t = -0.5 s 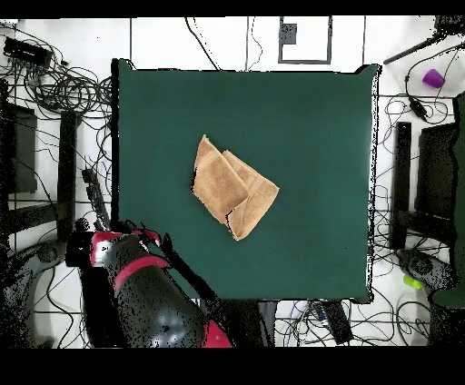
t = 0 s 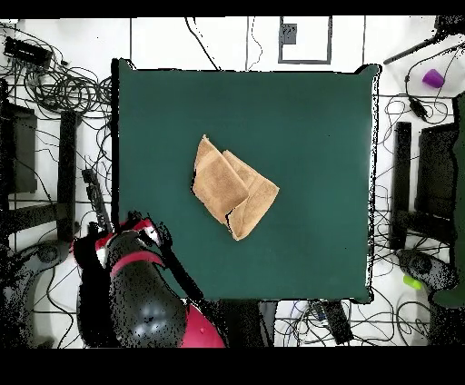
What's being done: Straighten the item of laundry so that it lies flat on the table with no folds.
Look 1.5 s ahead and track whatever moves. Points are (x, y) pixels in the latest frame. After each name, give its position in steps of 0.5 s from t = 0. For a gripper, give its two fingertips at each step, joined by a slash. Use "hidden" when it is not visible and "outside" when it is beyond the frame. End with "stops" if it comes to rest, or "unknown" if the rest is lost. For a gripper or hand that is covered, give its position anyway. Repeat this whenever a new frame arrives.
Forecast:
gripper: (111, 222)/(131, 214) (138, 238)/(155, 232) (121, 248)/(138, 246) (92, 233)/(109, 235)

